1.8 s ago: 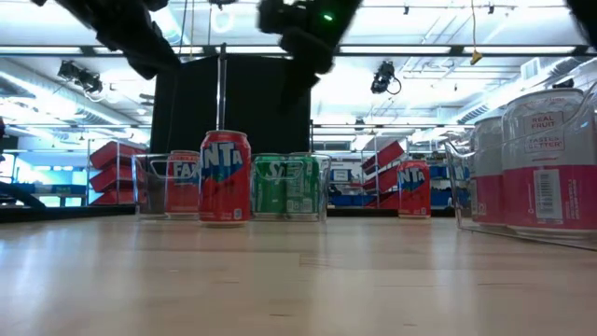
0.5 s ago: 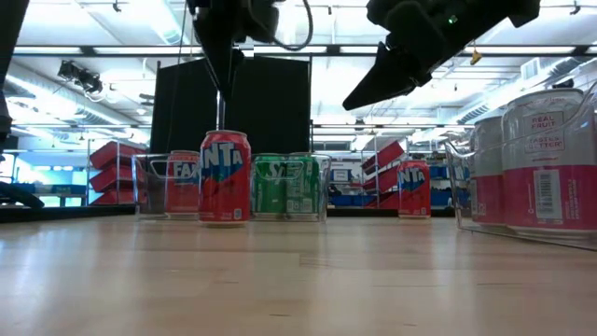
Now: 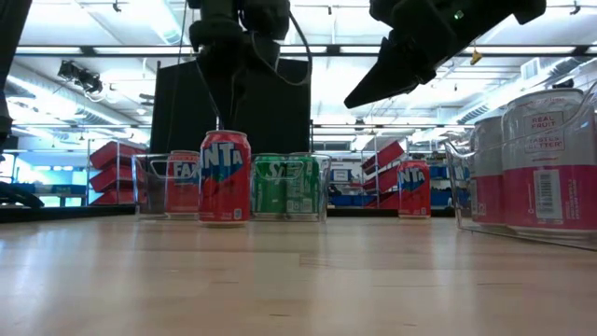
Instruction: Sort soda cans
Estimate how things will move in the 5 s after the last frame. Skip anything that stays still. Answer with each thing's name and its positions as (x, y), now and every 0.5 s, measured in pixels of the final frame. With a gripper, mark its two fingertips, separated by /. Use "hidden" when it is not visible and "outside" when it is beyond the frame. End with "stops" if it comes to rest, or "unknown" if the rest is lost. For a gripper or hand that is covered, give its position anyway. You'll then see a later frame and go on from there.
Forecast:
orange Fanta can: (225, 178) (226, 178) (224, 178) (223, 178) (222, 177) (220, 175) (214, 174) stops
robot's left gripper: (228, 131)/(224, 116) (222, 147)/(217, 131) (234, 137)/(230, 121) (223, 146)/(219, 130) (223, 143)/(221, 124) (217, 131)/(213, 117) (207, 126)/(206, 124) (212, 134)/(204, 121) (214, 132)/(206, 111) (210, 138)/(203, 121) (218, 140)/(211, 124)
robot's right gripper: (348, 105)/(348, 105) (348, 104)/(348, 104) (348, 104)/(348, 104) (348, 105)/(348, 105) (347, 104)/(347, 104) (288, 111)/(288, 111) (234, 135)/(234, 135) (235, 142)/(235, 142) stops

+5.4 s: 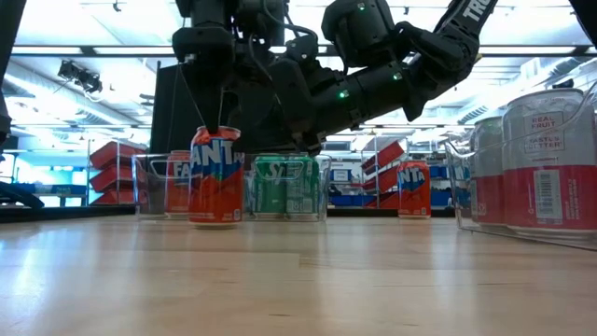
orange Fanta can: (215, 177) (220, 176) (225, 175) (233, 117) (235, 134) (234, 166) (232, 186) stops
robot's left gripper: (218, 150)/(211, 135) (224, 164)/(216, 150) (230, 144)/(225, 134) (232, 91)/(235, 79) (226, 104)/(237, 100) (231, 143)/(240, 142) (233, 163)/(243, 163) (227, 161)/(238, 165) (227, 157)/(237, 163) (251, 138)/(261, 138) (274, 111)/(279, 108)
robot's right gripper: (236, 146)/(236, 146) (237, 146)/(237, 146) (238, 145)/(238, 145) (248, 122)/(248, 122) (248, 121)/(248, 122) (249, 122)/(249, 123) (249, 123)/(249, 123) (249, 123)/(249, 123) (248, 120)/(248, 121) (246, 113)/(248, 115) (275, 120)/(275, 120)

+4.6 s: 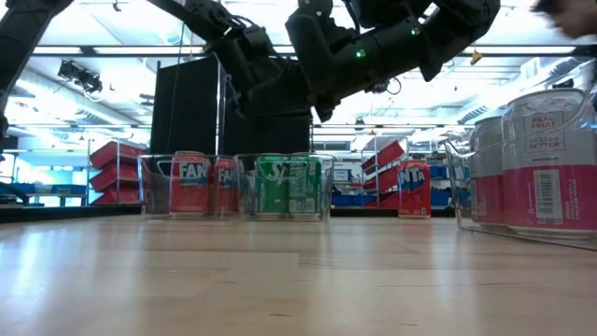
orange Fanta can: (414, 189) (414, 189) (414, 189) (414, 189) (414, 189) (408, 189) (407, 189) (403, 189) (390, 176) (344, 115) (303, 92)
robot's left gripper: (260, 131)/(269, 130) (273, 102)/(277, 98) (244, 67)/(242, 60) (230, 75)/(226, 67) (230, 75)/(226, 68) (229, 77)/(225, 69) (229, 78)/(225, 70) (229, 78)/(225, 70) (229, 81)/(225, 72) (226, 61)/(224, 51) (214, 39)/(213, 28)
robot's right gripper: (248, 112)/(249, 113) (286, 129)/(286, 129) (380, 117)/(381, 117) (402, 126)/(415, 128) (402, 149)/(426, 150) (392, 164)/(414, 165) (393, 152)/(411, 155) (386, 165)/(410, 165) (380, 176)/(400, 176) (343, 115)/(365, 119) (275, 50)/(298, 63)

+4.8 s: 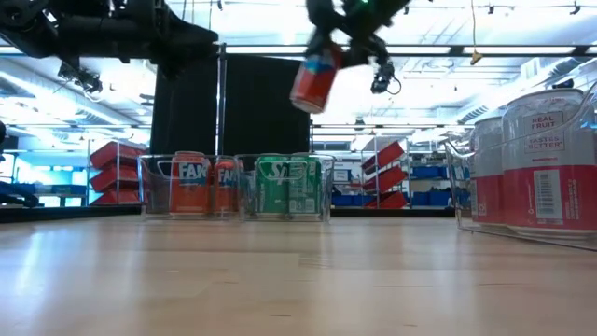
orange Fanta can: (316, 78) (283, 113) (250, 148) (224, 176) (222, 179) (222, 176) (230, 135) (231, 151) (227, 175) (226, 182) (225, 185)
robot's left gripper: (219, 48)/(218, 38) (204, 23)/(204, 13) (192, 8)/outside (194, 13)/(193, 2) (194, 17)/(194, 6) (195, 19)/(194, 9) (196, 28)/(196, 18) (196, 27)/(196, 17) (197, 29)/(196, 19) stops
robot's right gripper: (308, 58)/(330, 70) (234, 57)/(259, 69) (214, 118)/(240, 123) (210, 155)/(235, 157) (207, 157)/(235, 158) (204, 156)/(225, 155) (228, 94)/(240, 92) (216, 114)/(231, 113) (215, 152)/(230, 152) (210, 153)/(236, 154) (221, 120)/(241, 121)

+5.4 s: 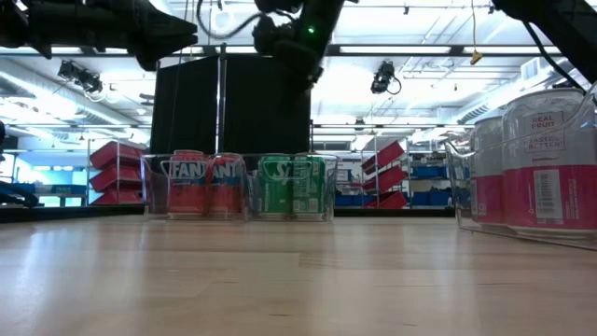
clear plastic bin of pink Spindrift cans: (536, 173) (536, 173) (536, 173) (523, 173) (488, 175) (480, 175) (480, 175) (469, 177) (425, 182) (402, 183) (402, 183)
robot's left gripper: (197, 37)/(197, 28) (198, 42)/(197, 33) (198, 43)/(197, 33) (198, 47)/(197, 38) (198, 50)/(197, 41) stops
robot's right gripper: (281, 117)/(281, 117) (371, 118)/(371, 118) (452, 135)/(452, 135) (427, 159)/(427, 159) (373, 152)/(373, 152) (364, 119)/(364, 119) (523, 48)/(523, 48) outside (503, 159)/(503, 159) (467, 152)/(467, 152) (463, 167)/(463, 167)

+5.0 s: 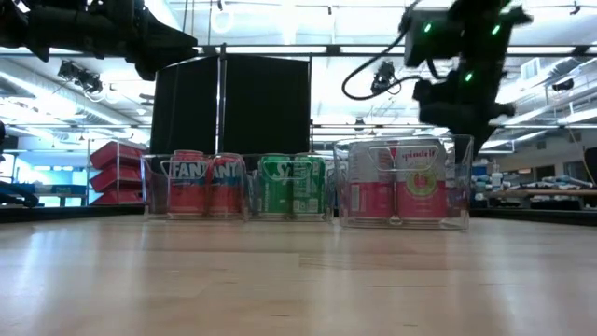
clear plastic bin of pink Spindrift cans: (402, 183) (397, 184) (395, 185) (393, 185) (385, 187) stops
robot's left gripper: (198, 52)/(197, 42) (197, 52)/(197, 42) (197, 52)/(197, 42) (198, 53)/(197, 43) (197, 57)/(197, 48) (197, 58)/(197, 48) (197, 57)/(197, 48) (197, 73)/(196, 65) (197, 66)/(196, 58) stops
robot's right gripper: (463, 167)/(463, 167) (431, 165)/(431, 165) (408, 98)/(408, 98) (414, 167)/(414, 167) (386, 172)/(386, 172) (367, 173)/(367, 173) (341, 156)/(341, 156) (333, 141)/(333, 141) (389, 101)/(389, 101) (427, 106)/(427, 106) (434, 113)/(434, 113)

